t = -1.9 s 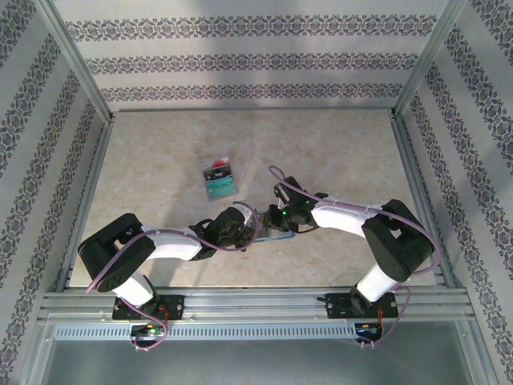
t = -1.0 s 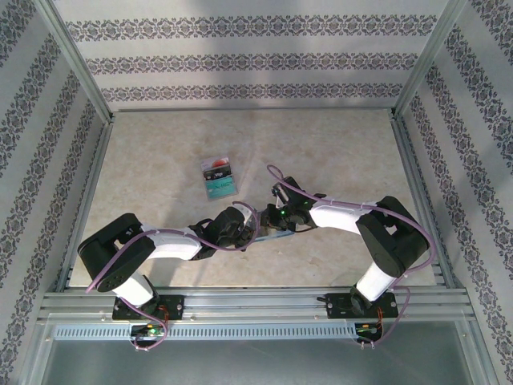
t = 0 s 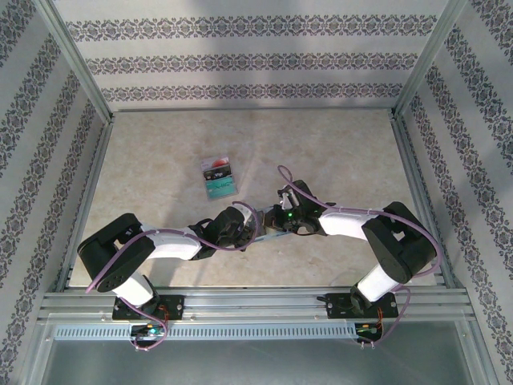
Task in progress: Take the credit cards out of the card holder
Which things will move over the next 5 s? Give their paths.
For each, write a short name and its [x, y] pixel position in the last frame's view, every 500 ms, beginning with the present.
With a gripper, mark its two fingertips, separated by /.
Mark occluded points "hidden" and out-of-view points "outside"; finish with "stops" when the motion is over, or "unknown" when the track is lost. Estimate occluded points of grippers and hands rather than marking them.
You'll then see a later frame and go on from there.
black VIP card: [259, 224] [260, 224] [261, 224] [261, 224] [262, 223] [263, 223] [265, 223] [270, 220] [269, 217] [263, 222] [260, 225]
robot's left gripper: [249, 231]/[251, 232] [249, 231]/[251, 232] [253, 225]/[256, 227] [255, 229]/[257, 230] [255, 228]/[257, 229] [255, 229]/[257, 230] [254, 230]/[255, 230] [250, 225]/[259, 230] [242, 197]/[257, 208] [250, 207]/[255, 218] [253, 221]/[253, 222]
robot's right gripper: [264, 223]/[264, 224] [267, 222]/[267, 222] [267, 223]/[268, 223] [266, 222]/[268, 223] [262, 219]/[265, 220] [264, 224]/[265, 224] [268, 222]/[268, 222] [275, 222]/[275, 222] [274, 217]/[274, 217] [266, 223]/[266, 223] [264, 226]/[265, 226]

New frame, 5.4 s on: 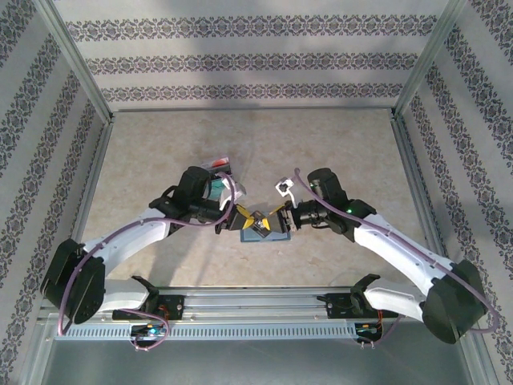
black VIP card: [259, 224] [257, 205] [258, 192] [258, 190] [258, 197] [250, 211] [249, 215] [248, 218] [239, 203] [225, 181] [218, 171]
robot's left gripper: [253, 221]/[253, 221] [247, 205]/[247, 205] [248, 195]/[248, 195] [248, 192]/[248, 192] [244, 184]/[250, 194] [247, 180]/[252, 194] [247, 204]/[249, 214] [247, 214]/[248, 215] [245, 209]/[245, 209] [226, 179]/[226, 179] [219, 172]/[219, 172]
robot's right gripper: [264, 222]/[269, 217] [273, 208]/[281, 202] [267, 198]/[271, 193] [266, 195]/[267, 193] [267, 200]/[267, 199] [260, 212]/[260, 212] [258, 218]/[258, 218] [257, 220]/[257, 220] [258, 218]/[264, 208] [266, 203]/[284, 194] [271, 196]/[291, 191]

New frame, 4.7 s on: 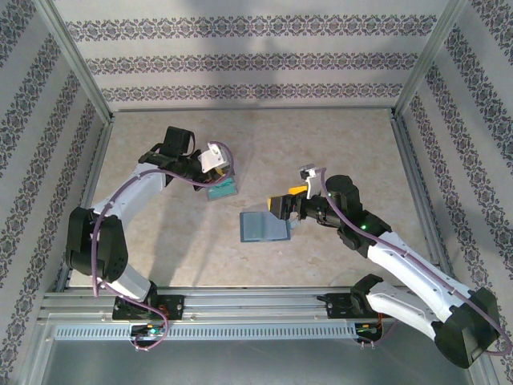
robot's left gripper: [221, 174]/[221, 174] [218, 170]/[218, 170] [217, 169]/[217, 169] [219, 170]/[219, 170] [218, 168]/[219, 173] [211, 156]/[218, 167] [191, 159]/[216, 172] [178, 178]/[204, 182] [171, 182]/[197, 181] stops
robot's right gripper: [269, 199]/[288, 192] [272, 196]/[292, 190] [273, 195]/[294, 190] [273, 196]/[294, 190] [273, 197]/[294, 192] [266, 201]/[289, 196] [258, 212]/[281, 207] [248, 223]/[271, 218] [246, 230]/[265, 225] stops

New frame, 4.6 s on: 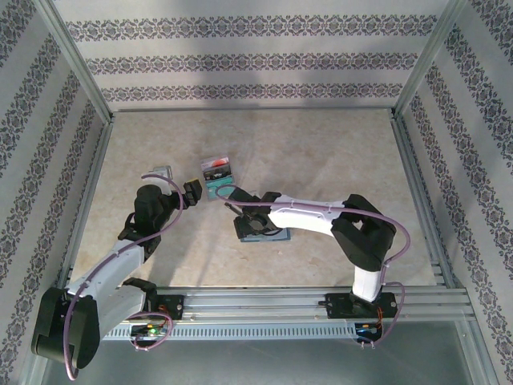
robot's left gripper: [170, 182]/[196, 180] [171, 183]/[196, 181] [171, 183]/[196, 181] [170, 182]/[196, 180] [170, 182]/[196, 180] [170, 184]/[196, 182] [170, 185]/[196, 183] [170, 185]/[196, 183] [170, 185]/[196, 183] [178, 188]/[205, 190] [201, 202]/[228, 212]
robot's right gripper: [244, 230]/[264, 224] [247, 232]/[264, 227] [251, 231]/[261, 228] [257, 226]/[269, 222] [272, 223]/[282, 220] [283, 222]/[293, 221] [253, 225]/[259, 223] [246, 233]/[259, 228] [244, 234]/[258, 229] [252, 231]/[257, 229] [269, 226]/[276, 224]

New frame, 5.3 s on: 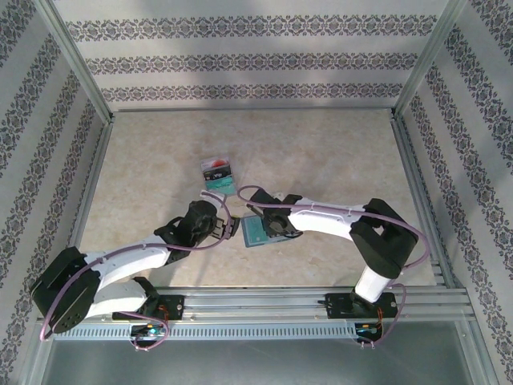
robot's left gripper: [208, 207]/[234, 217] [214, 209]/[239, 221] [211, 207]/[236, 216] [221, 219]/[238, 225] [236, 224]/[244, 227] [242, 226]/[246, 227] stops
robot's right gripper: [275, 227]/[282, 225] [286, 224]/[296, 223] [298, 216]/[308, 217] [276, 217]/[282, 218] [262, 226]/[269, 228] [261, 228]/[267, 229] [260, 228]/[266, 229] [263, 221]/[270, 222] [261, 227]/[268, 228] stops

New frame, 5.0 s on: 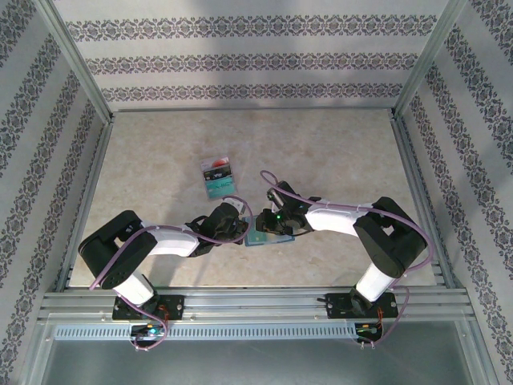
robot's right gripper: [258, 228]/[265, 229] [258, 227]/[264, 229] [253, 221]/[258, 224] [254, 220]/[257, 222] [257, 221]/[258, 222] [260, 220]/[262, 221] [263, 222]/[263, 222] [265, 223]/[265, 223] [264, 223]/[265, 223] [259, 220]/[261, 222] [259, 221]/[260, 222]

